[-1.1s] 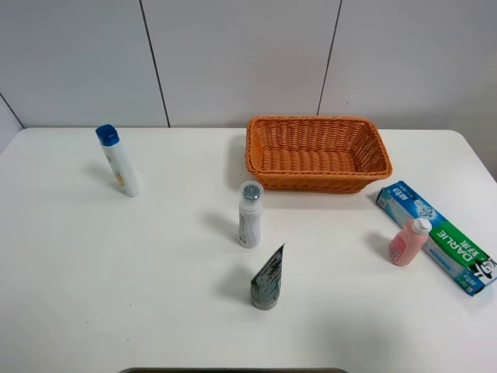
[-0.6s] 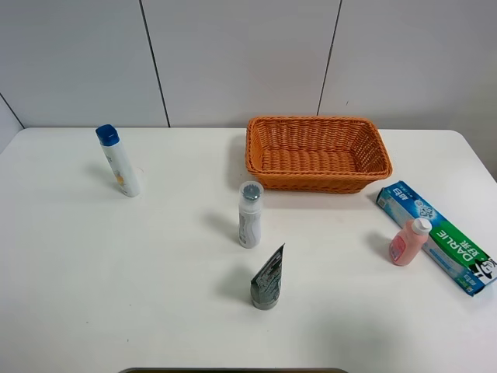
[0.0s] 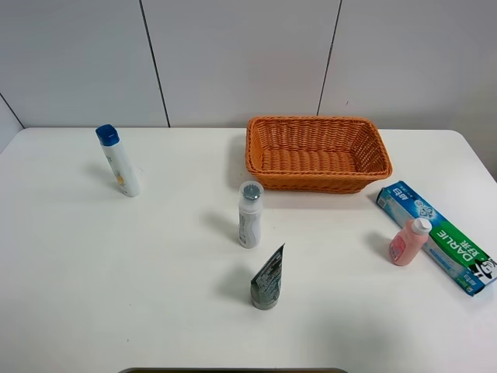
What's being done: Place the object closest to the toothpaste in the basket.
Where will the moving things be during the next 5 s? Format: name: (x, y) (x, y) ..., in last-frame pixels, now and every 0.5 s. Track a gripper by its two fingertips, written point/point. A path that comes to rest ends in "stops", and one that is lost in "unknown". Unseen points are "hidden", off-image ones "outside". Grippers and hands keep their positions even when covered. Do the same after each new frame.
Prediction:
black robot gripper: outside outside outside outside (440, 180)/(486, 182) (418, 206)/(462, 209) (398, 228)/(441, 231) (390, 235)/(430, 238) (390, 243)/(425, 244) (395, 243)/(423, 243) (400, 232)/(429, 231)

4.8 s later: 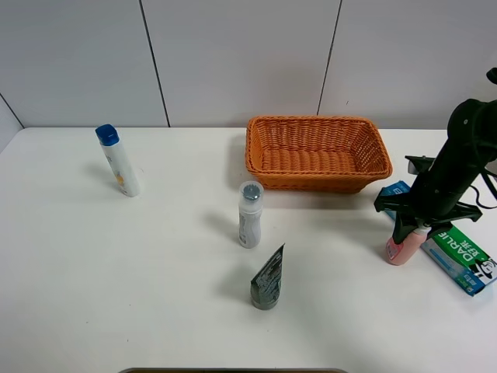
pink bottle with white cap: (407, 243) (417, 221) (427, 199) (397, 154) (369, 134) (352, 149) (344, 161) (337, 168) stops
black robot gripper: (396, 243)/(423, 242) (405, 221)/(435, 219) (414, 198)/(446, 197) (386, 152)/(415, 152) (360, 132)/(386, 132) (345, 144)/(368, 144) (342, 141)/(370, 143) (357, 128)/(395, 130) (385, 109)/(429, 111) outside outside

